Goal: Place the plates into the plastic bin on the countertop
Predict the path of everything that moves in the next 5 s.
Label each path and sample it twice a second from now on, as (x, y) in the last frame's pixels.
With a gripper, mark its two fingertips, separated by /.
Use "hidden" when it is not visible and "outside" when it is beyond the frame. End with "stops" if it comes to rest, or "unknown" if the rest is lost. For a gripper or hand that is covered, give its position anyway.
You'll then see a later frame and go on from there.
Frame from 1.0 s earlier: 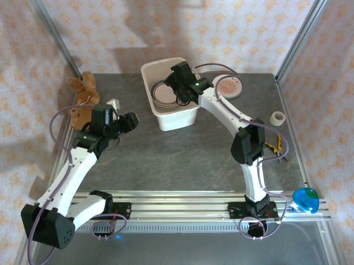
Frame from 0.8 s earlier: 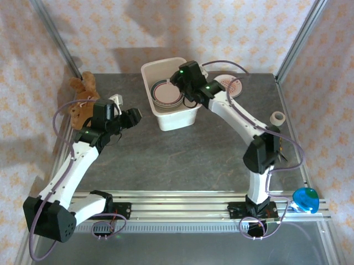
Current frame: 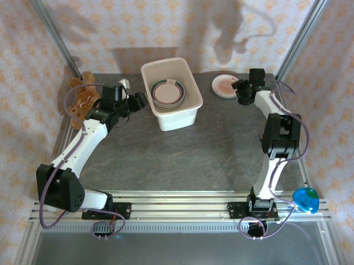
plate with orange sunburst pattern: (227, 86) (227, 86) (227, 86) (227, 86) (227, 86) (226, 85) (226, 87) (225, 91) (226, 84) (209, 66) (177, 67)
robot's left gripper: (137, 103)/(145, 98) (137, 103)/(145, 98) (138, 104)/(147, 99) (139, 102)/(148, 97) (141, 101)/(149, 96) (142, 100)/(150, 95) (141, 100)/(150, 96) (139, 100)/(148, 96) (139, 102)/(148, 99) (134, 100)/(142, 96) (129, 101)/(138, 97)
robot's right gripper: (234, 87)/(237, 96) (234, 83)/(237, 92) (233, 89)/(236, 97) (231, 93)/(235, 101) (232, 93)/(234, 100) (233, 92)/(234, 96) (233, 95)/(233, 95) (233, 102)/(233, 102) (234, 95)/(234, 95) (222, 65)/(222, 65) (186, 81)/(186, 81)

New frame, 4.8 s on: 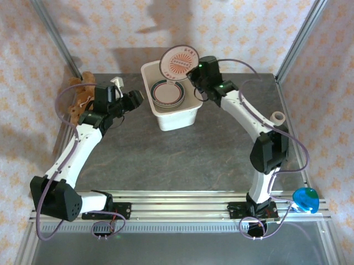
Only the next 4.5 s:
plate with orange sunburst pattern: (179, 63) (174, 72) (169, 81) (166, 87) (165, 88) (166, 91) stops
robot's left gripper: (132, 100)/(141, 96) (127, 107)/(135, 103) (122, 111)/(131, 106) (122, 111)/(131, 107) (121, 115)/(130, 110) (121, 116)/(130, 111) (121, 116)/(130, 111) (118, 113)/(128, 109) (102, 126)/(122, 123) (103, 128)/(123, 125)
robot's right gripper: (192, 73)/(192, 73) (179, 84)/(179, 84) (176, 91)/(176, 91) (173, 94)/(173, 94) (171, 95)/(172, 96) (171, 99)/(173, 103) (168, 94)/(178, 106) (166, 73)/(183, 85) (240, 102)/(261, 109) (238, 131)/(257, 134)

